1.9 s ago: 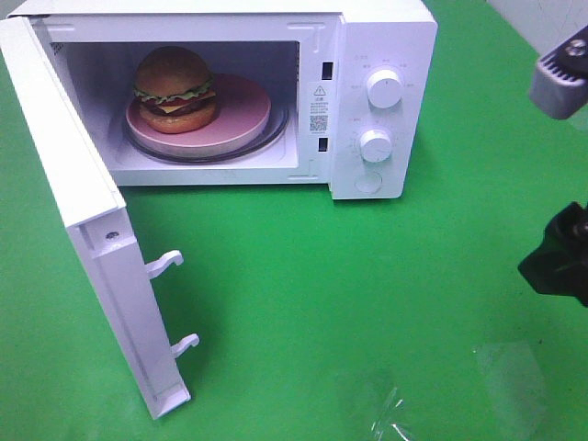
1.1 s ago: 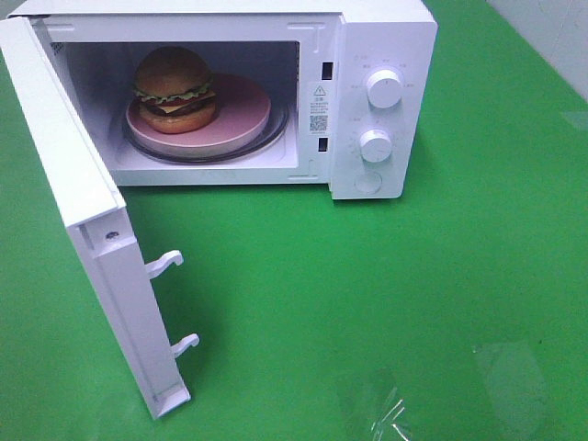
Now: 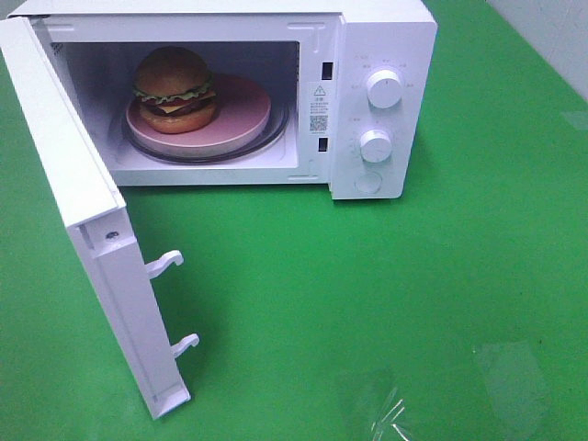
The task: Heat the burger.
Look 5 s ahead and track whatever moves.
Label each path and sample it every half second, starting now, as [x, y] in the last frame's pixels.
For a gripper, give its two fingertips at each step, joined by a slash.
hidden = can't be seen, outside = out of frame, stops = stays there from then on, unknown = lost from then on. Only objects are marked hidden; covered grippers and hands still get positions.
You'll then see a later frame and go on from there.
white microwave door: [90, 198] [90, 198] [90, 198] [90, 198] [90, 198] [90, 198] [90, 198] [90, 198] [90, 198] [118, 189] [144, 174]
left gripper: outside outside outside outside outside outside outside outside [22, 161]/[26, 171] [75, 185]/[79, 195] [102, 173]/[106, 183]

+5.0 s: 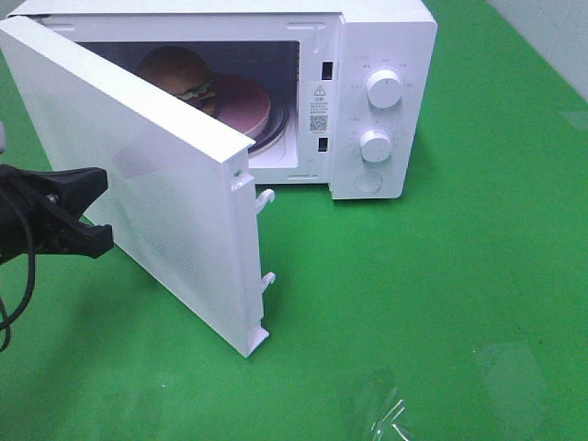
white microwave door: [144, 174] [168, 149] [184, 129] [187, 121] [189, 116] stops
left gripper: [102, 173]/[106, 183] [161, 156]/[165, 166] [209, 142]/[213, 152] [251, 123]/[255, 133] [275, 100]/[280, 108] [300, 98]/[304, 106] [300, 102]/[305, 109] [307, 131]/[314, 139] [325, 200]/[334, 209] [238, 229]/[247, 229] [170, 241]/[179, 233]

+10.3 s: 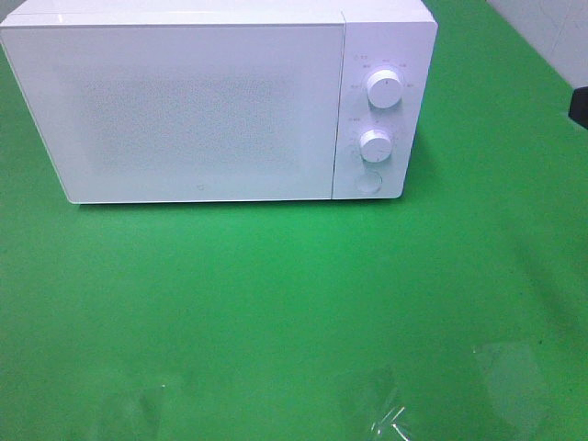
right gripper: [571, 111]/[576, 94] [525, 127]/[531, 113] [529, 160]/[540, 147] [498, 180]/[543, 181] [441, 180]/[508, 191] [401, 172]/[465, 181] [372, 160]/[433, 166] [347, 150]/[408, 154] [340, 148]/[402, 151] [344, 145]/[398, 148] [349, 143]/[395, 146]

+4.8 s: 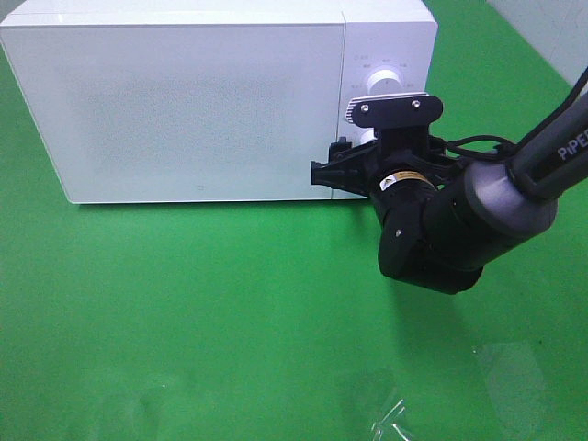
right gripper: [348, 143]/[396, 146] [350, 143]/[394, 147] [356, 139]/[390, 151] [361, 136]/[387, 156] [367, 133]/[384, 159] [374, 131]/[376, 162] [375, 130]/[375, 163] [369, 128]/[367, 167] [361, 125]/[357, 173] [363, 126]/[363, 193] [364, 134]/[382, 204]

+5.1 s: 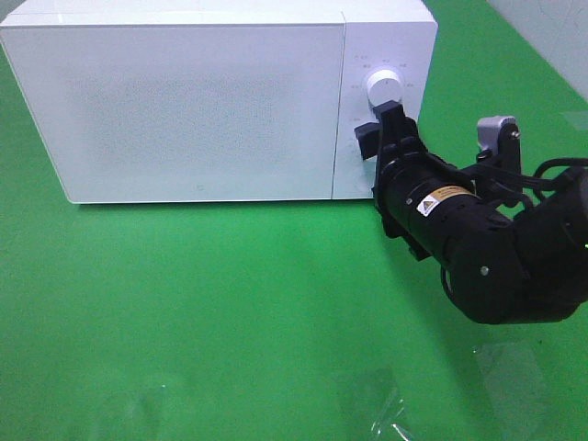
right gripper: [364, 136]/[386, 206] [346, 167]/[375, 129] [354, 189]/[381, 157] [388, 218]/[412, 193] [443, 225]/[454, 243] outside outside outside outside outside outside

